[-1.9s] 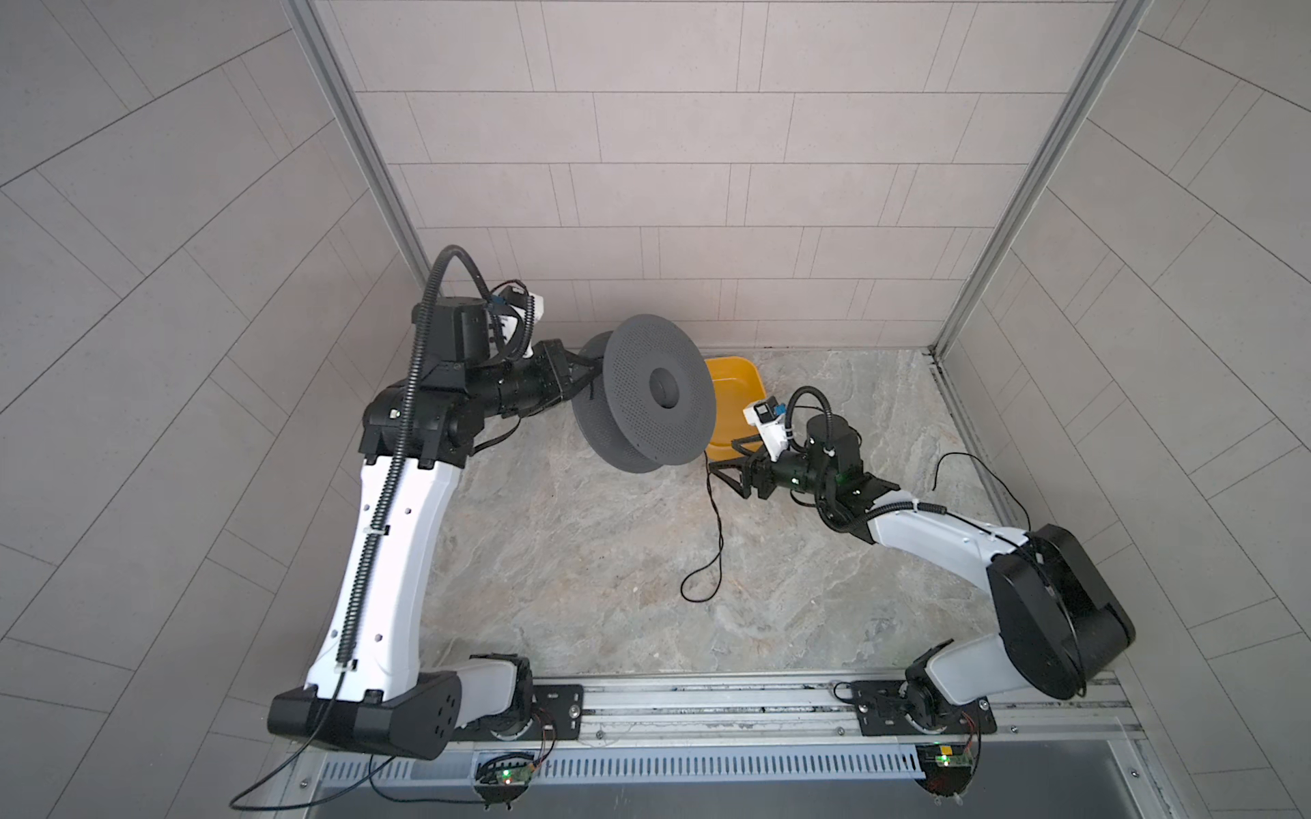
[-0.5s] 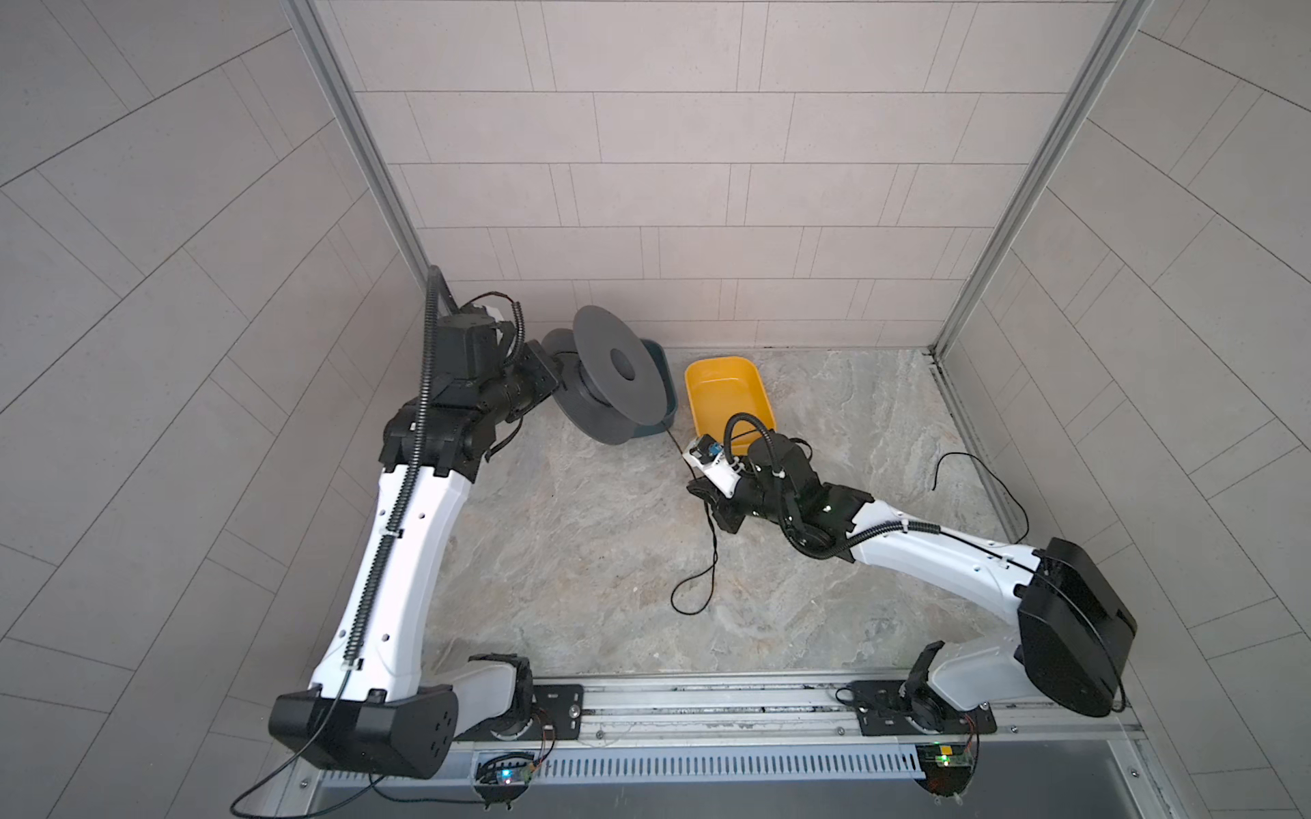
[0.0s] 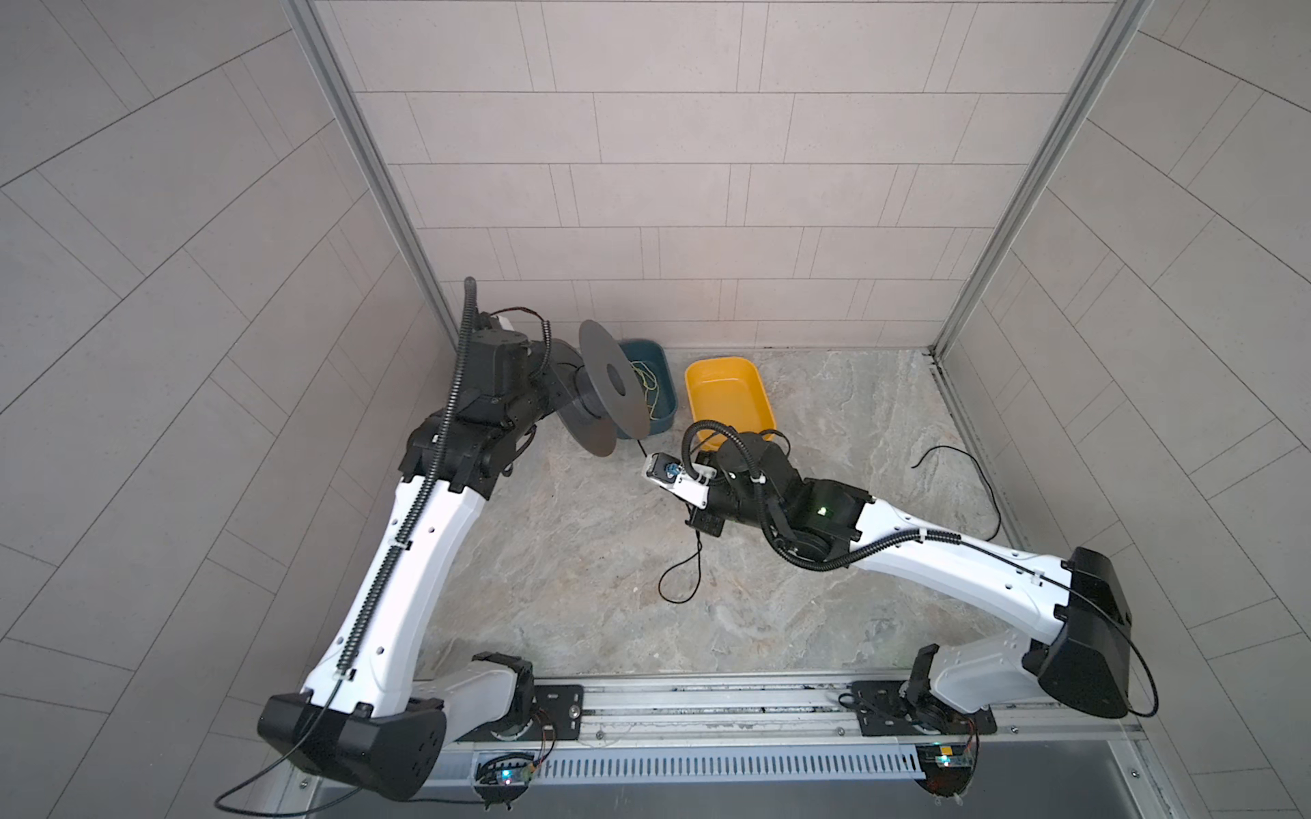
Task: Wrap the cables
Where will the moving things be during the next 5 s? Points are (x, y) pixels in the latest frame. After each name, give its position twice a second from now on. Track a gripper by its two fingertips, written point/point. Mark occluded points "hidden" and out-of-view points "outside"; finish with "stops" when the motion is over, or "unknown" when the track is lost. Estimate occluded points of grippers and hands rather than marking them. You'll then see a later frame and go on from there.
grey cable spool: (602, 387) (608, 414) (627, 441) (633, 455) (635, 446) (638, 433) (640, 417) (642, 401) (641, 396) (637, 395) (605, 397)
black cable: (709, 522) (707, 504) (729, 493) (778, 511) (785, 516) (780, 516) (790, 535) (795, 526) (799, 519) (803, 513) (816, 479)
left gripper: (580, 371)/(582, 391) (592, 397)/(592, 418) (612, 418)/(611, 436) (617, 423)/(613, 442) (618, 412)/(615, 431) (620, 397)/(618, 417) (616, 377)/(613, 398) (612, 370)/(608, 391) (606, 367)/(603, 387) (601, 365)/(599, 385) (574, 368)/(571, 388)
right gripper: (684, 508)/(690, 516) (676, 487)/(684, 493) (661, 457)/(669, 464) (677, 419)/(684, 428) (685, 416)/(691, 426) (689, 422)/(694, 434) (702, 449)/(706, 459) (698, 450)/(702, 460) (690, 454)/(694, 464) (681, 460)/(685, 468) (749, 449)/(751, 459)

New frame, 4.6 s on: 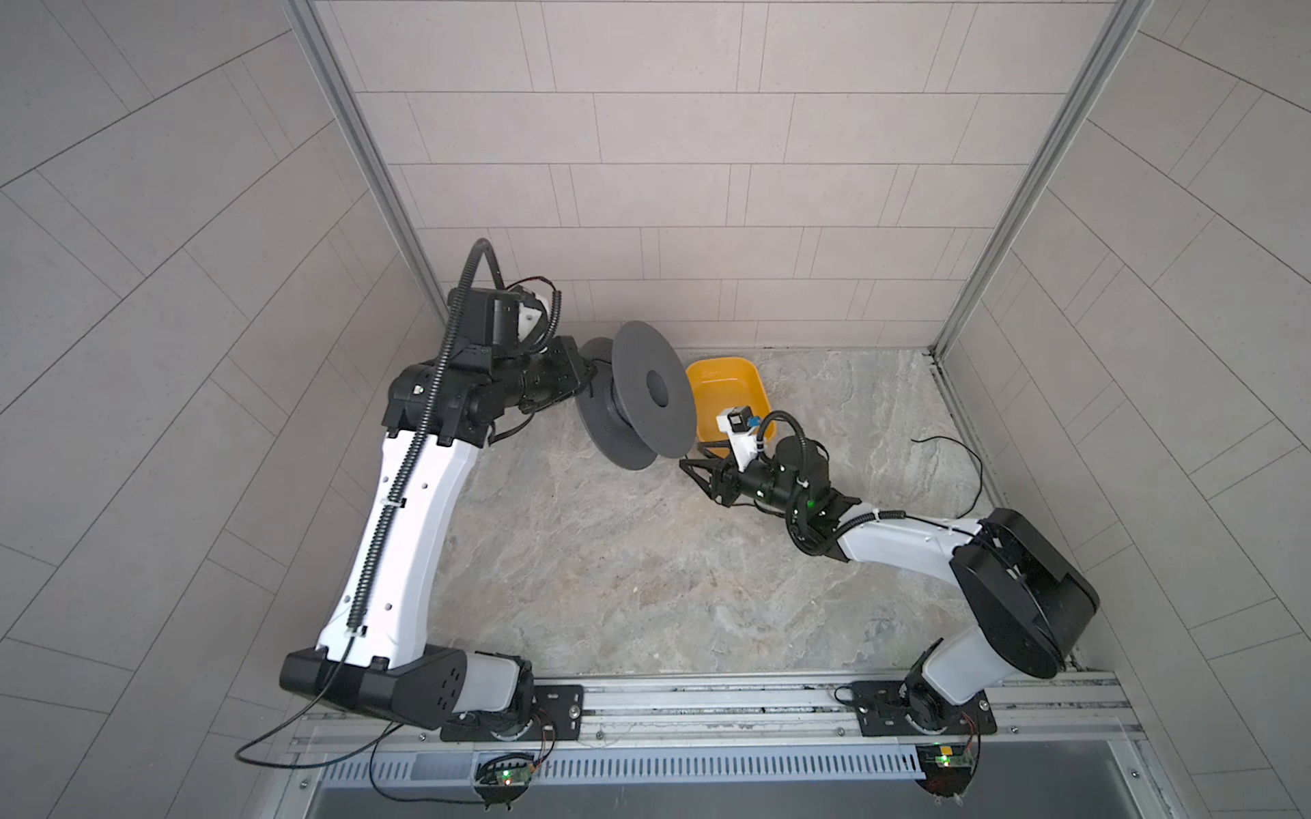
grey cable spool: (637, 395) (600, 397) (563, 400) (538, 404) (555, 402) (617, 395) (637, 393) (642, 391) (648, 377) (649, 368) (651, 360)
black cable: (803, 512) (818, 474) (834, 437) (846, 417) (849, 435) (842, 468) (837, 480) (833, 483) (828, 486) (819, 487) (816, 485)
left gripper: (600, 364)/(598, 385) (569, 368)/(567, 389) (539, 372)/(537, 393) (519, 377)/(517, 398) (533, 374)/(532, 395) (581, 363)/(581, 384) (599, 359)/(597, 380) (604, 357)/(600, 378) (604, 349)/(602, 369) (602, 339)/(602, 360) (600, 333)/(600, 353)
right gripper: (680, 461)/(684, 469) (760, 448)/(761, 457) (840, 435)/(838, 446) (894, 427)/(891, 439) (855, 422)/(856, 432) (786, 414)/(788, 422) (743, 420)/(745, 428) (713, 429)/(715, 438) (714, 426)/(715, 436) (711, 429)/(713, 437) (709, 435)/(710, 443)

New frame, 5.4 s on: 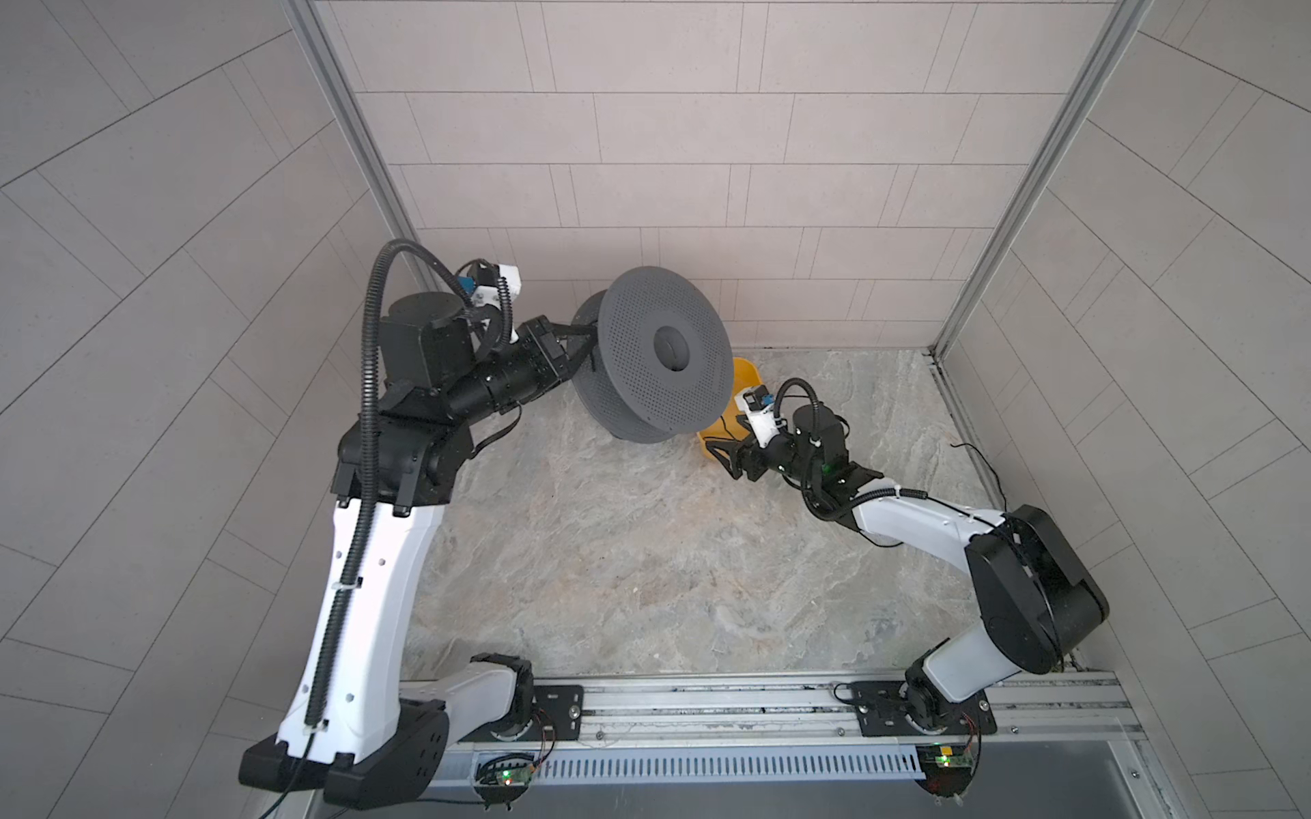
grey cable spool: (651, 354) (651, 352) (651, 349) (634, 351) (607, 362) (589, 383) (597, 419) (616, 455) (642, 455) (656, 435) (670, 416)
black cable: (813, 483) (812, 482) (812, 482) (806, 493) (801, 523) (787, 525) (787, 511) (806, 509) (813, 519) (821, 513) (830, 508)
left gripper: (598, 328)/(598, 348) (596, 326)/(596, 346) (595, 324)/(595, 345) (584, 330)/(585, 350) (569, 348)/(572, 369) (563, 374)/(567, 395) (574, 403)/(576, 423) (591, 424)/(588, 444) (612, 420)/(608, 441) (622, 401)/(617, 422) (631, 383)/(627, 403)
right gripper: (707, 440)/(709, 448) (717, 432)/(719, 440) (727, 423)/(729, 431) (724, 463)/(727, 471) (702, 528)/(707, 536) (675, 537)/(681, 545) (663, 492)/(669, 500) (674, 427)/(680, 435) (694, 388)/(700, 396) (715, 412)/(719, 421) (735, 436)/(737, 446)

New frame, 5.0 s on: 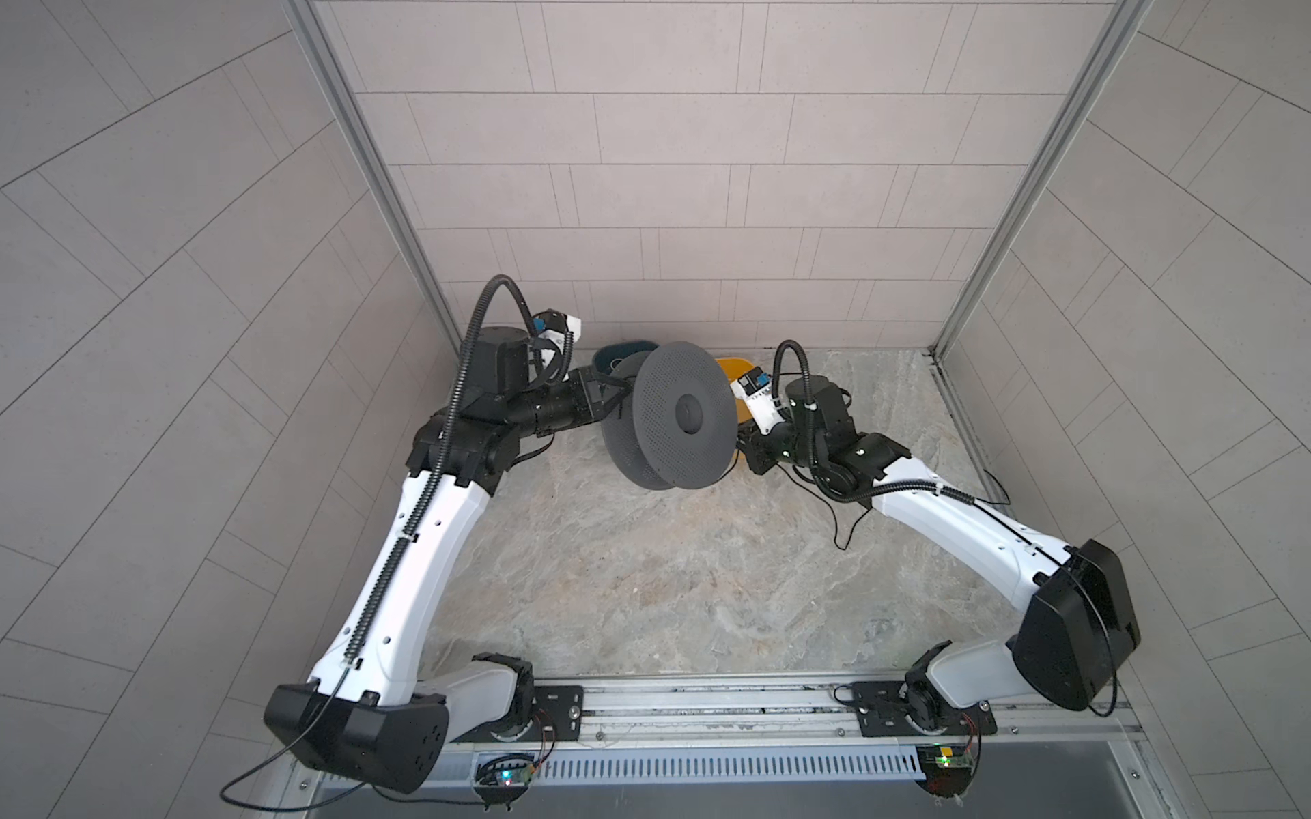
grey cable spool: (670, 416) (672, 401) (671, 401) (677, 399) (682, 382) (663, 360) (598, 354) (562, 366) (576, 386) (618, 415) (649, 440)
black cable: (830, 508) (834, 489) (823, 500) (819, 499) (816, 492) (800, 499) (789, 505) (760, 516) (751, 512) (753, 502) (754, 485)
left gripper: (631, 383)/(627, 403) (631, 367)/(627, 387) (629, 366)/(625, 387) (630, 363)/(626, 383) (625, 351)/(623, 371) (608, 333)/(607, 353) (560, 339)/(564, 360) (537, 353)/(541, 373) (555, 370)/(558, 391) (600, 390)/(600, 410) (631, 405)/(628, 426)
right gripper: (735, 436)/(737, 446) (744, 429)/(746, 437) (758, 453)/(760, 461) (745, 467)/(747, 475) (728, 469)/(730, 477) (735, 465)/(737, 473) (730, 486)/(734, 494) (701, 522)/(706, 531) (685, 527)/(692, 537) (683, 479)/(689, 488) (679, 389)/(684, 397)

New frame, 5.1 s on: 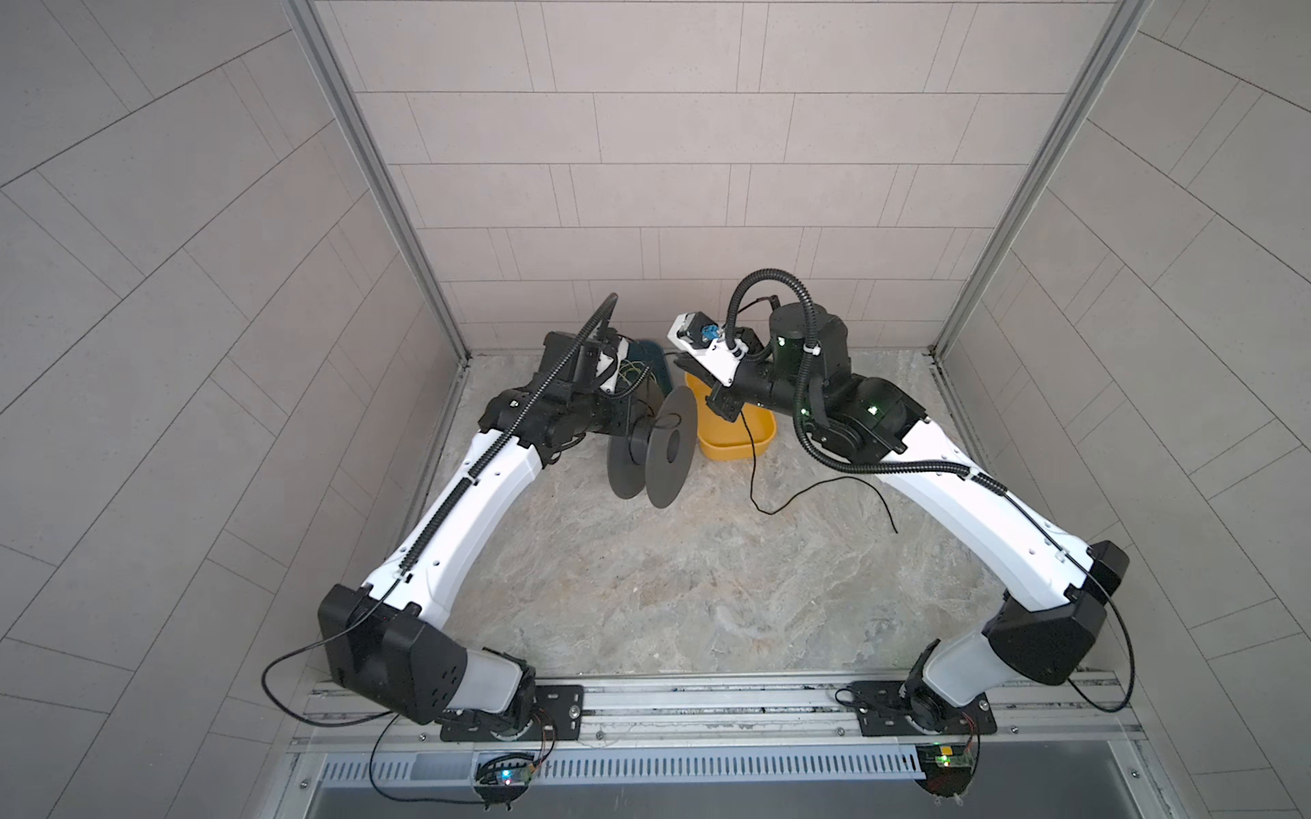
grey cable spool: (651, 444) (660, 471) (670, 479) (683, 480) (695, 473) (700, 432) (685, 375) (655, 351) (634, 360) (626, 381) (630, 401)
black cable: (754, 479) (758, 434) (774, 426) (781, 428) (790, 432) (808, 442) (801, 460) (770, 483) (754, 500) (754, 514) (756, 514)
left gripper: (633, 407)/(629, 428) (643, 434)/(635, 452) (655, 440)/(645, 459) (663, 439)/(654, 458) (669, 431)/(661, 450) (663, 396)/(658, 416) (639, 354)/(639, 374) (613, 340)/(616, 360) (602, 349)/(606, 370) (602, 364)/(605, 385) (609, 378)/(610, 399)
right gripper: (678, 358)/(682, 367) (711, 305)/(713, 313) (760, 289)/(760, 299) (762, 300)/(762, 310) (766, 317)/(766, 327) (776, 355)/(776, 365) (757, 385)/(758, 394) (723, 418)/(726, 426) (690, 439)/(695, 447) (660, 455)/(665, 463) (658, 436)/(663, 444)

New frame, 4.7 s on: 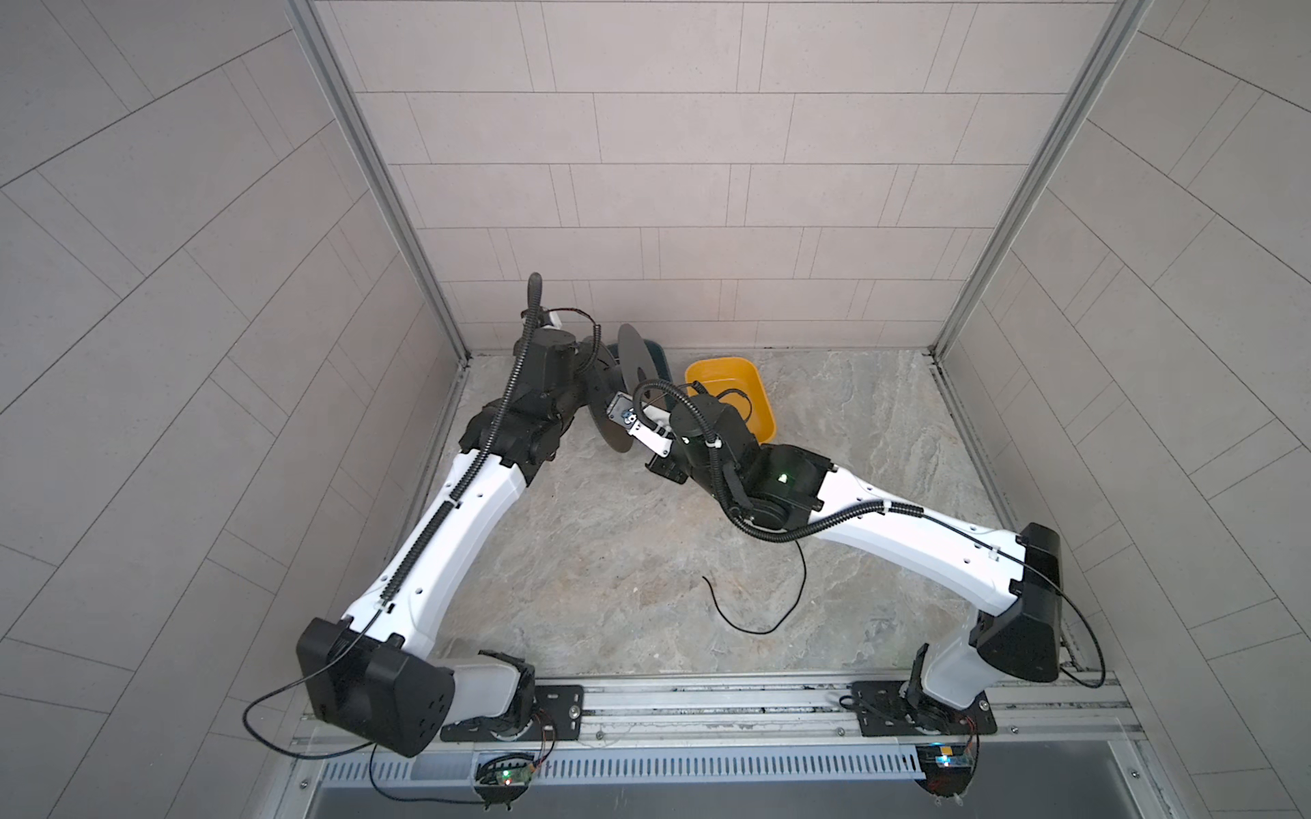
grey cable spool: (623, 389) (635, 409) (647, 430) (652, 428) (654, 416) (658, 399) (649, 388) (641, 376) (638, 370) (631, 367) (619, 364)
black cable: (754, 520) (758, 510) (761, 500) (752, 489) (755, 495) (774, 508) (767, 501) (759, 501) (752, 503) (740, 496) (725, 487)
left gripper: (602, 371)/(604, 391) (613, 384)/(614, 404) (625, 397)/(623, 417) (628, 391)/(625, 412) (627, 378)/(623, 398) (625, 360)/(621, 381) (615, 351)/(612, 371) (606, 341)/(604, 361) (603, 335)/(601, 355) (594, 338)/(594, 358) (580, 344)/(582, 364)
right gripper: (647, 461)/(653, 469) (665, 420)/(670, 428) (683, 379)/(687, 387) (707, 375)/(710, 383) (720, 395)/(722, 403) (719, 428)/(721, 436) (739, 470)/(741, 478) (750, 506)/(752, 514) (748, 521)/(751, 529) (735, 520)/(738, 528) (719, 516)/(723, 524)

